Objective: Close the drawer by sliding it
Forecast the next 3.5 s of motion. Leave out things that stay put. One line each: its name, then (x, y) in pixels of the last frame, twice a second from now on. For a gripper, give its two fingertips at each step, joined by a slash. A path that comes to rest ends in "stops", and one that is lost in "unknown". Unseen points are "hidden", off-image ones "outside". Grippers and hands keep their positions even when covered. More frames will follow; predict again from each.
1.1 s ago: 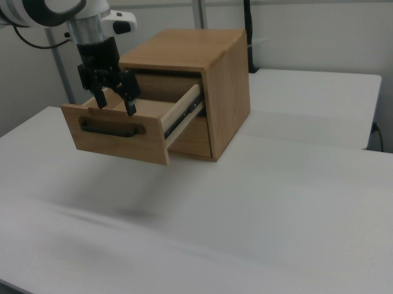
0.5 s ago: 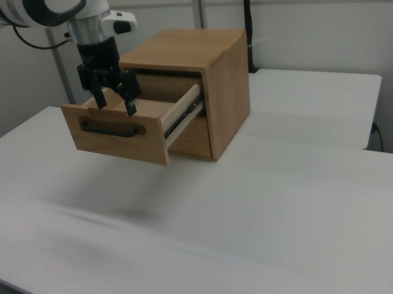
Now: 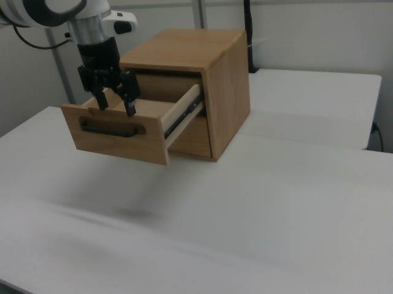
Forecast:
wooden drawer with black handle: (136, 116) (136, 116) (136, 116) (145, 109) (157, 98) (168, 88) (173, 84) (173, 84)
gripper: (133, 113)/(107, 108) (114, 118)/(110, 117) (100, 131)/(100, 131) (104, 132)/(104, 132) (126, 111)/(126, 111) (150, 98)/(150, 98) (153, 95)/(153, 95) (144, 104)/(143, 104)

